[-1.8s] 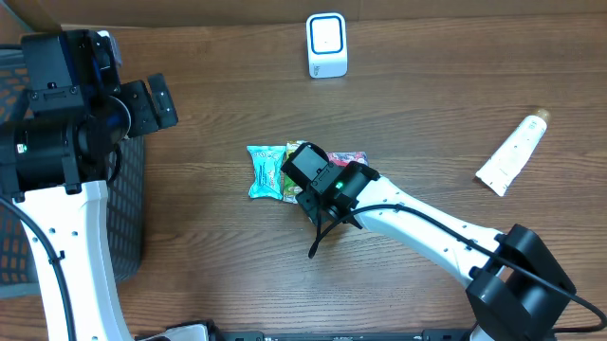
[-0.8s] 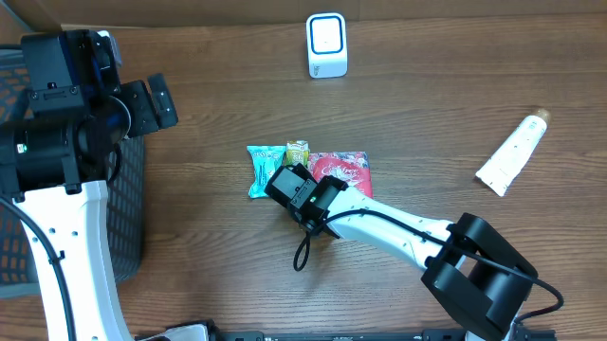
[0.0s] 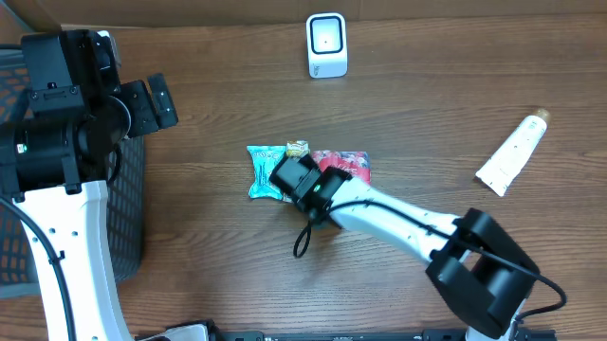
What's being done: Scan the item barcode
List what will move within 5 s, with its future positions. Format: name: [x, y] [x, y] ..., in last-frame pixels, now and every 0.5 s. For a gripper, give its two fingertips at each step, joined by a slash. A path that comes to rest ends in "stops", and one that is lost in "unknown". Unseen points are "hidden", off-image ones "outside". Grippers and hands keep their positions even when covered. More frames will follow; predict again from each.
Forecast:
purple and pink pack: [340, 175] [365, 142] [351, 167] [356, 173] [360, 174] [361, 173] [361, 173] [361, 173] [360, 173] [364, 166] [370, 157]
robot's right gripper: [331, 200]/[332, 199] [358, 139]/[358, 139] [362, 166]/[362, 166] [369, 171]/[369, 171] [395, 175]/[400, 178] [412, 172]/[428, 177] [387, 162]/[413, 165] [380, 161]/[408, 156] [324, 201]/[332, 199] [379, 209]/[384, 208] [404, 155]/[425, 165]

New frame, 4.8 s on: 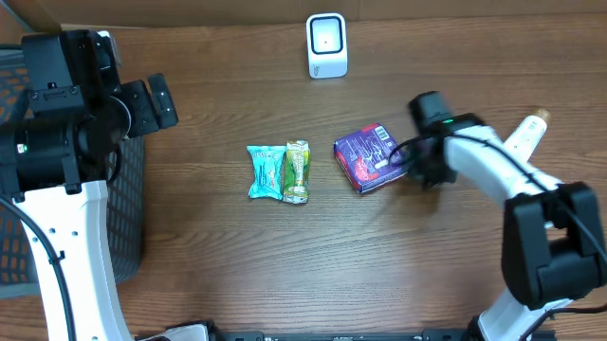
purple and pink pack: [370, 157] [370, 157] [370, 156] [377, 152] [384, 147] [389, 128] [385, 50] [386, 3] [385, 2] [372, 5] [363, 8]
robot's right gripper: [417, 173]/[427, 175] [373, 162]/[396, 180] [364, 170]/[392, 187] [392, 145]/[427, 153] [395, 157]/[423, 177] [401, 157]/[403, 159] [417, 93]/[420, 94] outside outside [365, 5]/[365, 4] [353, 11]/[353, 10]

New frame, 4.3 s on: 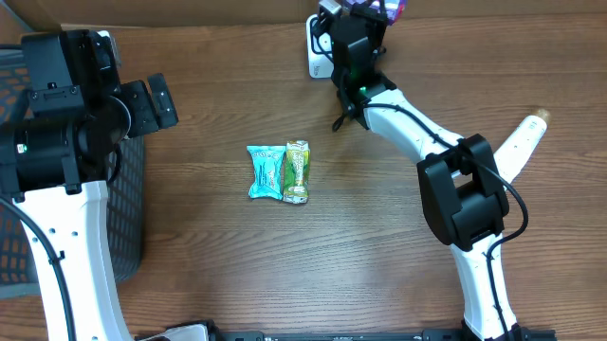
purple and pink pack: [376, 4] [367, 7] [358, 9] [349, 12] [377, 35] [406, 59] [468, 111] [499, 136] stops
robot's right gripper: [380, 1]/[380, 0] [354, 6]/[354, 5] [356, 11]/[356, 10] [358, 15]/[358, 14] [349, 26]/[350, 25] [390, 71]/[391, 71] [495, 131]/[495, 131] [483, 135]/[515, 169] [419, 110]/[460, 132] [304, 152]/[346, 157] [298, 184]/[321, 186]

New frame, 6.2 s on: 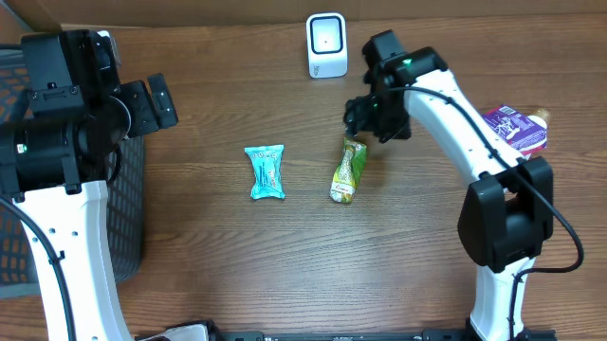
green snack packet: [348, 170] [349, 170] [355, 170] [355, 170] [359, 165] [351, 112] [355, 49] [361, 4] [340, 10] [354, 12] [345, 15]
robot's right gripper: [348, 134]/[383, 136] [333, 183]/[368, 186] [346, 180]/[376, 180] [346, 187]/[367, 185] [361, 181]/[362, 181] [332, 121]/[333, 121] [351, 94]/[353, 94] outside [356, 25]/[357, 23] [369, 26]/[370, 24] [361, 28]/[361, 26]

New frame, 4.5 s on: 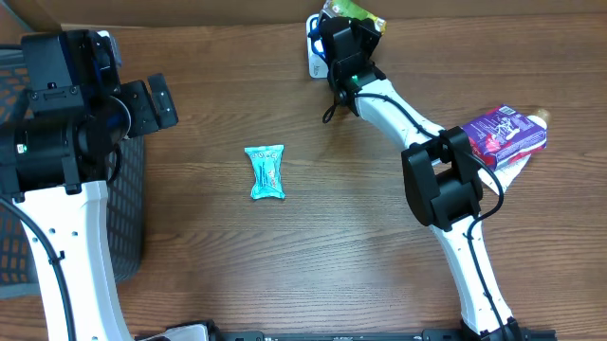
purple and pink pack: [503, 136] [503, 136] [503, 136] [503, 136] [503, 136] [509, 145] [516, 149] stops
green snack packet: [354, 12] [345, 15] [339, 27] hidden [444, 93] [458, 109] [465, 115] stops
white tube with gold cap: [513, 153] [513, 153] [513, 153] [513, 153] [513, 153] [520, 156] [527, 158] stops
robot's right gripper: [369, 26]/[370, 24] [361, 28]/[361, 26] [357, 45]/[358, 43] [354, 42]/[356, 41] [432, 89]/[434, 91] [455, 117]/[465, 130] [416, 104]/[450, 132] [286, 144]/[326, 144] [245, 191]/[277, 170] [252, 203]/[270, 184] [266, 180]/[267, 179]

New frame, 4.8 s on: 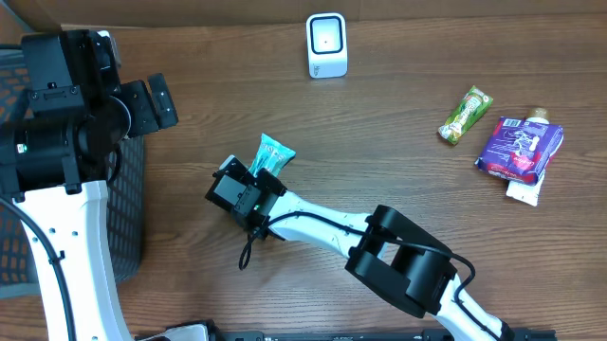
teal packet: [267, 163] [267, 162] [269, 162] [287, 170] [297, 174] [307, 177] [306, 176] [310, 162] [324, 143] hidden hidden
robot's right gripper: [254, 195]/[269, 179] [275, 182]/[275, 182] [278, 167]/[278, 167] [295, 175]/[295, 175] [339, 176]/[354, 183] [335, 156]/[364, 161] [316, 170]/[328, 173] [328, 174]/[328, 174] [343, 137]/[343, 137] [381, 114]/[381, 114] outside

